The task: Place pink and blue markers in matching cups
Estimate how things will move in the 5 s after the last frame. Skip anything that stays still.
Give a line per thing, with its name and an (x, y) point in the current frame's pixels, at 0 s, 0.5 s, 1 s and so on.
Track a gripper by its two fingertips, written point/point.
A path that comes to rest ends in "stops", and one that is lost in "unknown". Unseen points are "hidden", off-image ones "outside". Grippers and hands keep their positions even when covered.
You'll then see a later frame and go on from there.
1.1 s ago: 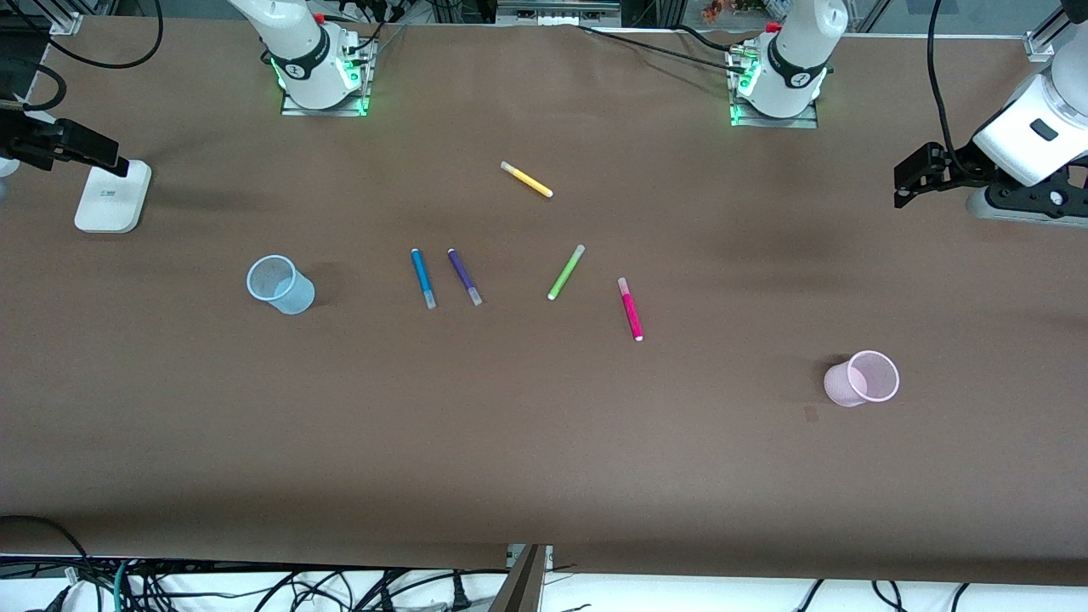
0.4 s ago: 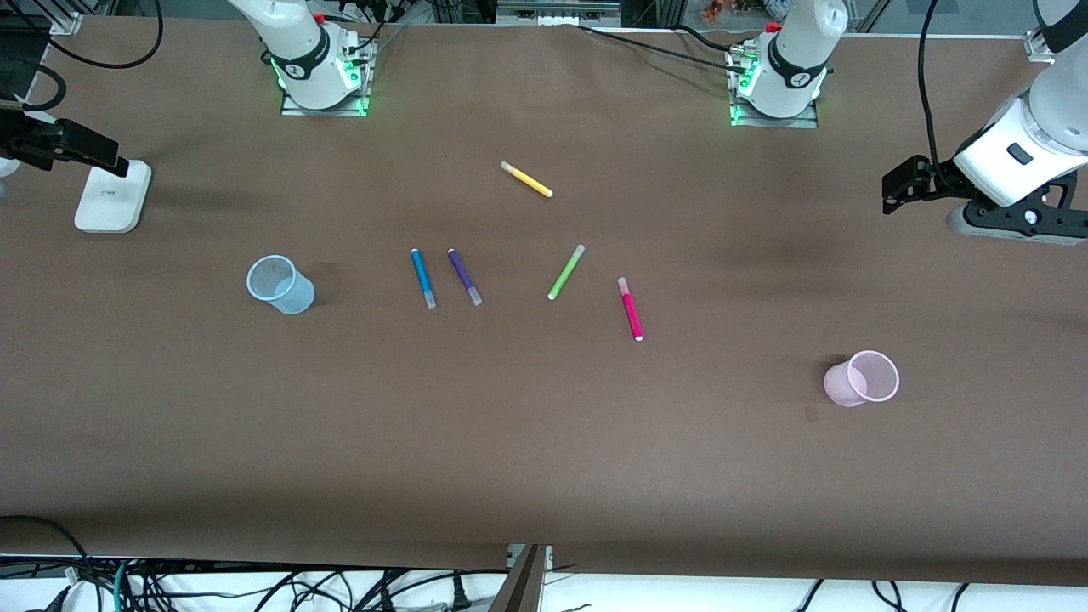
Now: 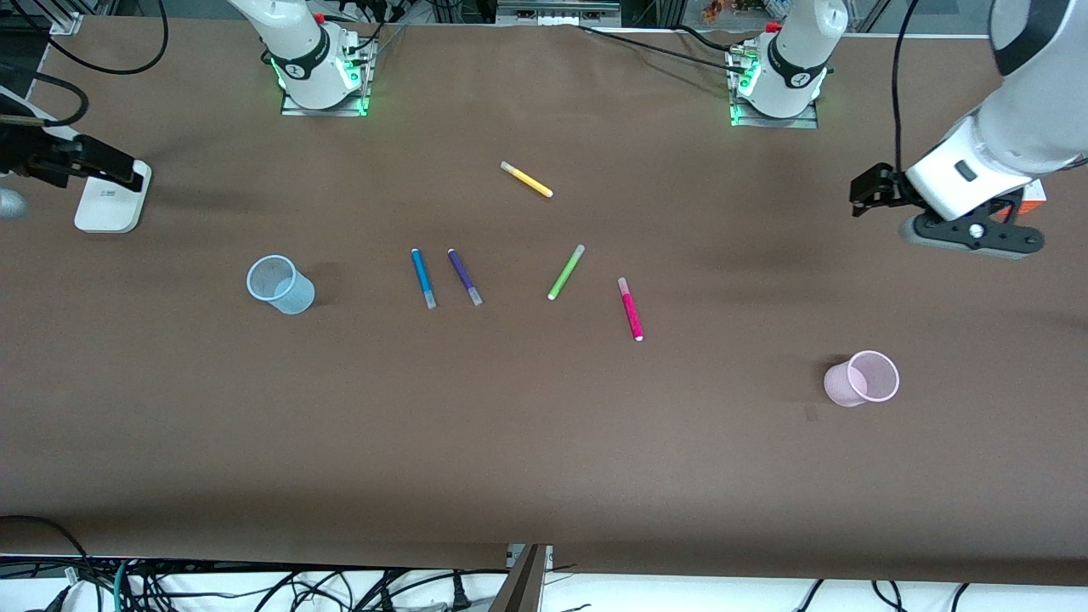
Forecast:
blue marker: (423, 277) (423, 277) (423, 277) (423, 277) (423, 277) (423, 277) (423, 278) hidden (350, 277) (329, 276) (292, 273)
pink marker: (631, 309) (631, 309) (631, 309) hidden (631, 309) (631, 309) (629, 310) (635, 308) (670, 306) (733, 317) (809, 335)
robot's left gripper: (857, 211)/(924, 222) (767, 229)/(829, 236) (674, 278)/(726, 280) (619, 294)/(666, 293) (598, 296)/(642, 291) (593, 293)/(636, 286) (598, 292)/(624, 288) (620, 285)/(629, 284) (658, 278)/(666, 277) (726, 270)/(736, 271) (839, 285)/(848, 291)
robot's right gripper: (68, 181)/(137, 185) (184, 237)/(247, 231) (269, 283)/(324, 274) (342, 302)/(390, 289) (385, 298)/(429, 287) (397, 301)/(439, 291) (410, 301)/(433, 295) (418, 300)/(426, 298) (385, 307)/(393, 304) (318, 290)/(326, 285) (280, 281)/(284, 273)

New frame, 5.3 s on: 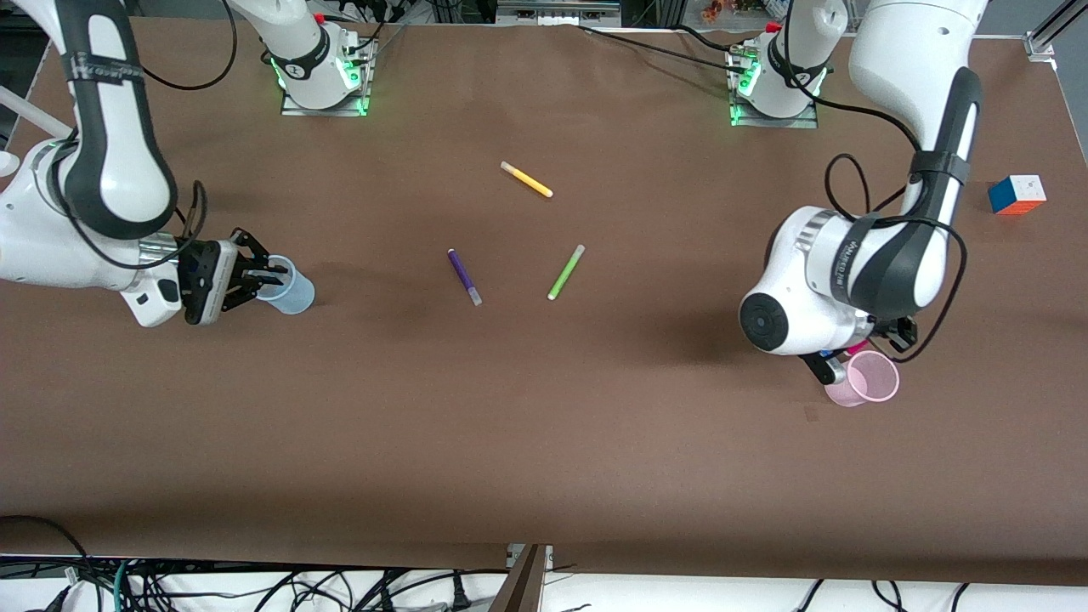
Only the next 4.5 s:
pink marker: (857, 347) (869, 369) (879, 386) hidden hidden (869, 381) stops
robot's left gripper: (903, 306)/(911, 314) (945, 362)/(950, 371) (940, 367)/(944, 377) (931, 356)/(940, 381) (917, 337)/(940, 387) (878, 297)/(925, 332) (845, 291)/(901, 309) (888, 269)/(958, 287) (918, 253)/(992, 265) (912, 227)/(983, 236)
robot's right gripper: (280, 280)/(283, 272) (276, 281)/(277, 273) (286, 284)/(287, 275) (288, 280)/(288, 271) (264, 305)/(268, 259) (221, 304)/(242, 266) (202, 278)/(241, 263) (188, 251)/(242, 248) (94, 178)/(160, 177) (61, 138)/(131, 141)

